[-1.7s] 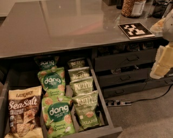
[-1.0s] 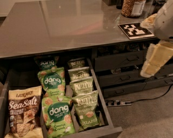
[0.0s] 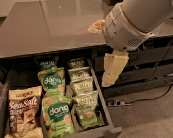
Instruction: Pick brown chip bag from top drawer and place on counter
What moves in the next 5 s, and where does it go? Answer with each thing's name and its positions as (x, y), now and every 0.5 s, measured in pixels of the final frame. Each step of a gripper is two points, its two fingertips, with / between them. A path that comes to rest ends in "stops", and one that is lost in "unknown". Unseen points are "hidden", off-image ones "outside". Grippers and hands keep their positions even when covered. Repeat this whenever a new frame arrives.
robot gripper: (105, 86)/(89, 30) (82, 89)/(69, 40) (59, 93)/(50, 50) (57, 94)/(48, 52) (51, 103)/(42, 64) (47, 112)/(40, 78) (48, 114)/(42, 82) (44, 115)/(39, 83) (34, 118)/(30, 87) (32, 120)/(28, 89) (30, 123)/(27, 92)

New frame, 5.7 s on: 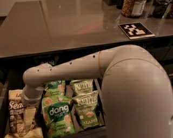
brown chip bag: (25, 114) (25, 115) (24, 116) (23, 118) (23, 119) (24, 122) (21, 120) (17, 115) (13, 110) (31, 104) (55, 100)
robot gripper: (28, 127)/(27, 96) (27, 129)/(26, 99) (25, 130)/(26, 105) (25, 130)/(25, 114) (25, 130)/(25, 118) (24, 129)/(25, 120) (23, 121)/(23, 114) (19, 110)/(18, 104) (14, 104)/(14, 98) (30, 100)/(30, 95) (57, 96)/(57, 91)

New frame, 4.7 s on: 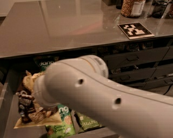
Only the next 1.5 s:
brown chip bag: (37, 101) (59, 99) (63, 99) (62, 101)
robot gripper: (36, 99)/(35, 94) (62, 95)/(62, 90) (66, 95)/(66, 90) (66, 96)/(65, 91)

